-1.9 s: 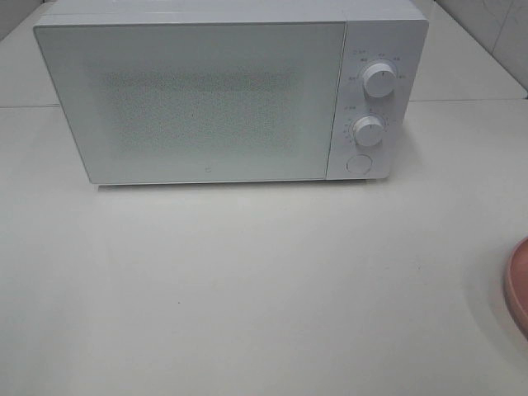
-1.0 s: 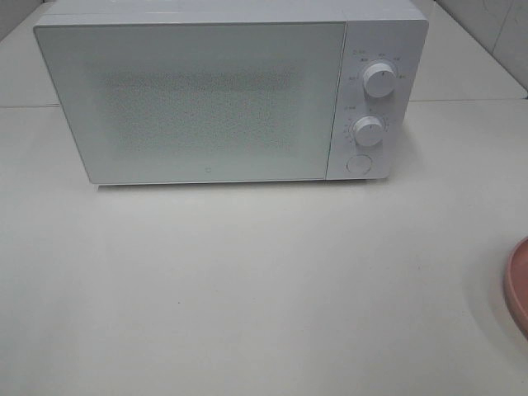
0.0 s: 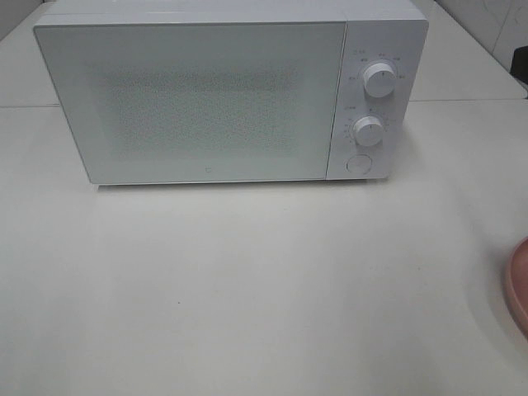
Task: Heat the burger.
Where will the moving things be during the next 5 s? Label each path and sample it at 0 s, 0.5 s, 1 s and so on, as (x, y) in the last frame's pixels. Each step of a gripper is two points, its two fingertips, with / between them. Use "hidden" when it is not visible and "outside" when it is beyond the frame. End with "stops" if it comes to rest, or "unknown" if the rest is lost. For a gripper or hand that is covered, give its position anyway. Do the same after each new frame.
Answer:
black robot gripper: (513, 54)/(512, 71) (462, 78)/(460, 91) (454, 105)/(453, 116) (447, 132)/(446, 142) (435, 156)/(435, 164) (409, 165)/(409, 172) (386, 169)/(386, 176) (376, 160)/(376, 167) (366, 160)/(366, 166) (358, 160)/(358, 166) (358, 161)/(358, 167)

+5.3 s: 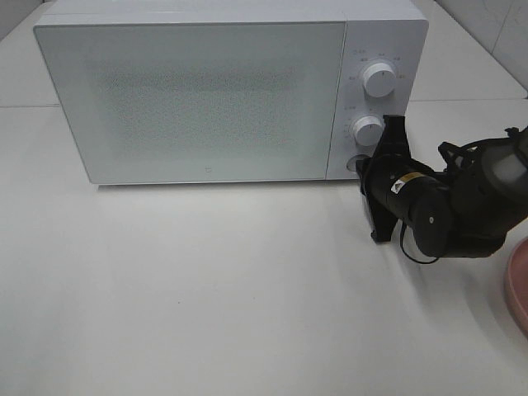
white microwave door: (200, 104) (200, 104) (193, 123) (161, 157) (135, 177) stops
black robot gripper: (357, 162)/(357, 167) (356, 160)/(356, 167) (354, 159)/(354, 166) (353, 159)/(353, 166) (353, 159)/(353, 166) (357, 159)/(357, 165) (369, 173)/(370, 179) (377, 177)/(380, 182) (382, 178)/(390, 181) (388, 179)/(399, 181) (388, 213)/(470, 191)

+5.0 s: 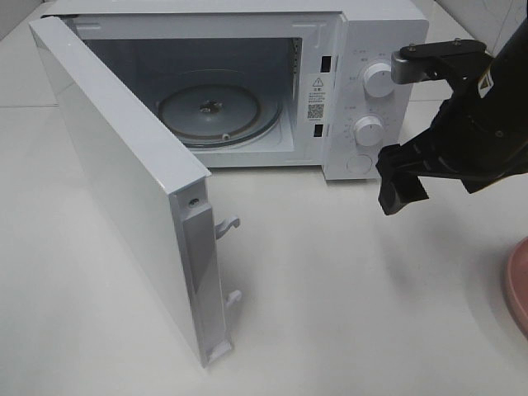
black robot gripper: (388, 213)/(470, 191) (425, 236)/(491, 219) (462, 260)/(511, 246) (489, 282)/(526, 272) (474, 295)/(526, 286) (465, 297)/(526, 290) (464, 297)/(526, 291) (468, 300)/(526, 293) (486, 301)/(518, 294) (502, 300)/(515, 295) (515, 299)/(525, 294)

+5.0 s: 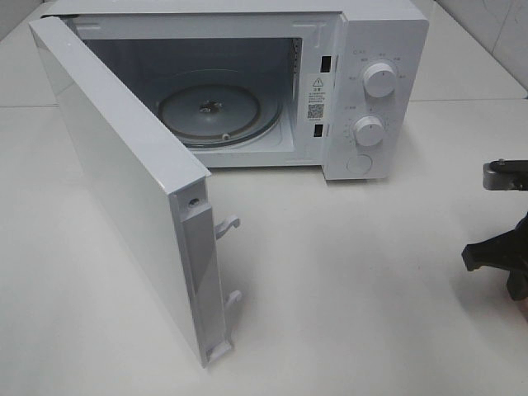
pink plate: (526, 285) hidden hidden hidden hidden (526, 231) hidden (526, 178) (515, 163) (474, 158) (435, 166)
burger: hidden hidden hidden hidden hidden hidden hidden hidden (513, 125) (467, 114) (421, 124)
black robot gripper: (515, 299)/(525, 294) (526, 293)/(526, 289) (525, 298)/(526, 292) (526, 303)/(526, 296) (526, 298)/(526, 290) (526, 285)/(526, 275) outside (526, 217)/(526, 207) (526, 196)/(526, 186) (516, 187)/(517, 177) (488, 194)/(489, 184)

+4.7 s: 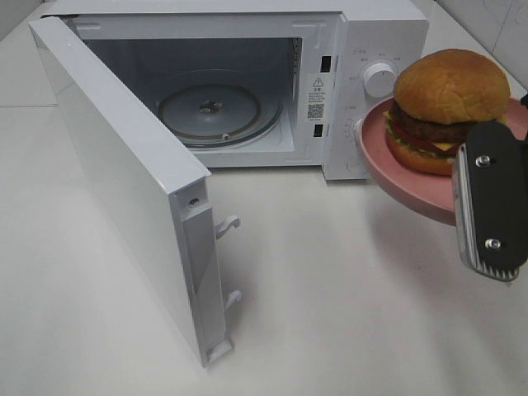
pink plate: (455, 157) (421, 172) (402, 156) (383, 141) (364, 126) (323, 138) (292, 144) (262, 161) (245, 162) (231, 158) (225, 150)
burger: (446, 112) (404, 132) (384, 114) (365, 97) (345, 79) (304, 98) (273, 110) (238, 130) (218, 133) (203, 131) (200, 124)
black robot gripper: (507, 185)/(509, 175) (474, 200)/(476, 190) (457, 188)/(459, 177) (440, 175)/(443, 164) (423, 163)/(426, 152) (379, 172)/(381, 161) (345, 177)/(347, 166) (313, 193)/(316, 183) (291, 191)/(293, 181) (271, 184)/(274, 174) (260, 174)/(262, 164)

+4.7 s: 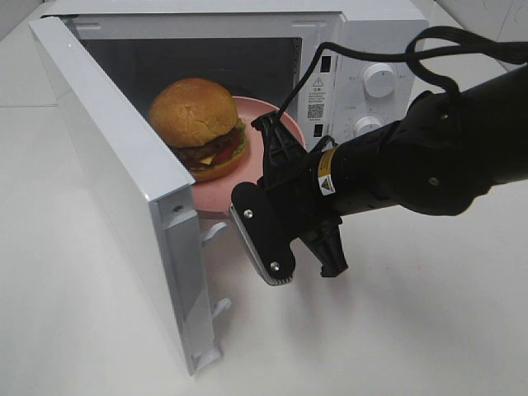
pink plate: (225, 157) (225, 146) (224, 135) (222, 123) (217, 116) (212, 107) stops
burger: (197, 130) (201, 120) (205, 110) (207, 97) (203, 91) (198, 82) (201, 80) stops
black robot gripper: (263, 181)/(266, 172) (257, 168)/(259, 159) (251, 155)/(253, 146) (246, 141)/(247, 132) (235, 133)/(237, 124) (224, 124)/(226, 115) (224, 125)/(225, 110) (223, 125)/(224, 106) (225, 140)/(224, 96) (238, 171)/(235, 90) (255, 164)/(257, 77)

